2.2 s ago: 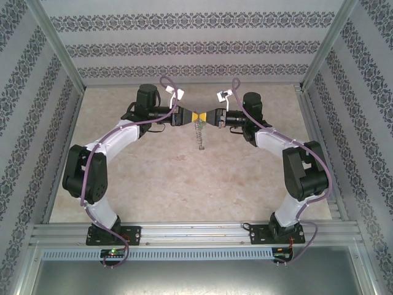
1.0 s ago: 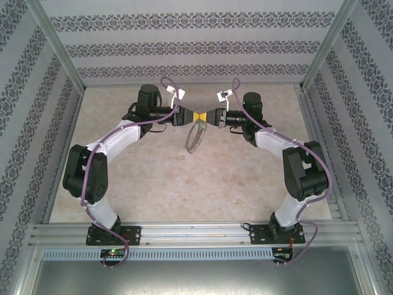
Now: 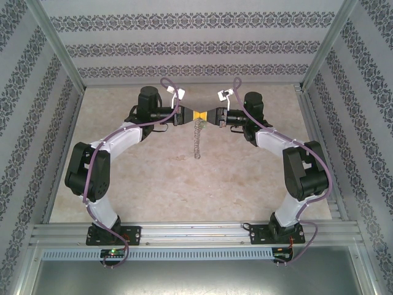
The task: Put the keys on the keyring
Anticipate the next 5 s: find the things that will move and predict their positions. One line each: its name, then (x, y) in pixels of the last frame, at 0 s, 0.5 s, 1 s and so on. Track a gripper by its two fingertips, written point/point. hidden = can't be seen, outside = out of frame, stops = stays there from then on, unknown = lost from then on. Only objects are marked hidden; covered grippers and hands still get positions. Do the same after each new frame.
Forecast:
metal keyring plate with small rings: (197, 137) (201, 134) (199, 130) (199, 129) (198, 129) (198, 129) (198, 129) (198, 129) (199, 126) (196, 126) (195, 127)
robot's right gripper: (200, 116)/(200, 116) (205, 116)/(207, 116) (206, 120)/(207, 120) (204, 121)/(205, 121) (203, 123)/(205, 122) (202, 123)/(203, 123) (202, 124)/(202, 124) (198, 129)/(198, 129) (198, 128)/(198, 128) (192, 127)/(192, 127) (197, 129)/(199, 128)

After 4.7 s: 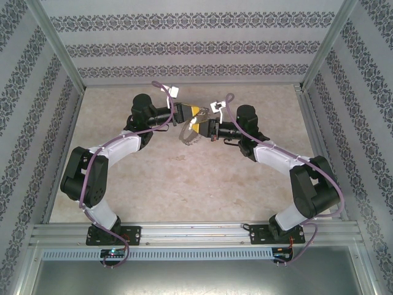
robot's left gripper: (199, 109)/(199, 109) (199, 111)/(199, 111) (197, 110)/(197, 110) (195, 110)/(195, 110) (192, 111)/(192, 111) (190, 109)/(190, 109) (192, 111)/(192, 111) (194, 110)/(194, 110) stops
robot's right gripper: (193, 127)/(193, 127) (204, 130)/(206, 128) (213, 120)/(217, 119) (217, 114)/(221, 115) (217, 113)/(221, 115) (213, 109)/(217, 111) (207, 107)/(210, 109) (202, 107)/(204, 109) stops

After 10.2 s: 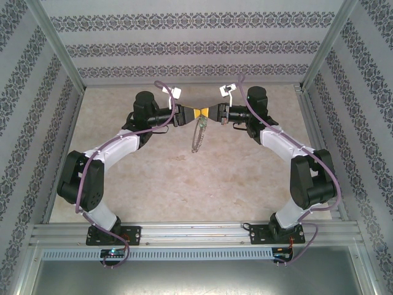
metal keyring plate with small rings: (199, 132) (200, 130) (198, 128) (201, 130) (203, 133) (203, 131) (201, 130) (202, 131) (202, 131) (203, 130) (205, 127)
robot's right gripper: (202, 111)/(202, 111) (202, 111)/(202, 111) (202, 111)/(202, 111) (203, 112)/(203, 112) (204, 111)/(204, 111) (203, 111)/(203, 111) (212, 109)/(214, 108) (215, 121)/(219, 120) (206, 129)/(210, 126) (202, 128)/(206, 125) (203, 129)/(203, 129)

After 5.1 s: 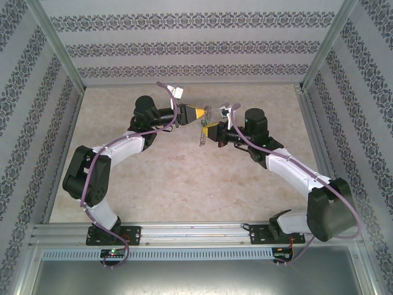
metal keyring plate with small rings: (205, 126) (204, 130) (204, 134) (202, 137) (202, 139) (201, 137) stops

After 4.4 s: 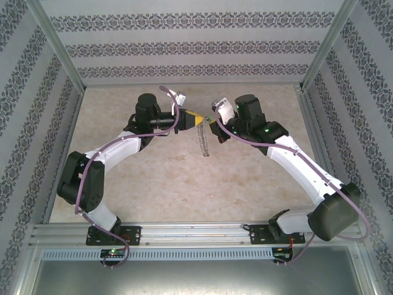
metal keyring plate with small rings: (203, 137) (202, 136) (201, 135) (198, 131) (193, 123) (188, 114) (186, 112) (188, 121) (190, 129) (191, 135) (192, 138)
key with green tag: (208, 120) (208, 119) (207, 118) (204, 114) (198, 107) (192, 99) (191, 102) (199, 119) (206, 137) (209, 151) (206, 157)
robot's left gripper: (202, 119)/(202, 119) (202, 119)/(202, 119) (202, 118)/(202, 118) (200, 116)/(202, 119) (185, 111)/(190, 115) (160, 106)/(174, 109) (148, 106)/(164, 107) (149, 108)/(165, 109) (149, 109)/(165, 110) stops
robot's right gripper: (210, 125)/(210, 125) (208, 124)/(208, 124) (208, 123)/(208, 123) (209, 123)/(209, 122) (208, 118)/(208, 117) (198, 106)/(198, 105) (190, 101)/(190, 101) (204, 125)/(205, 125) (208, 140)/(209, 140) (208, 151)/(208, 151) (204, 153)/(217, 149)

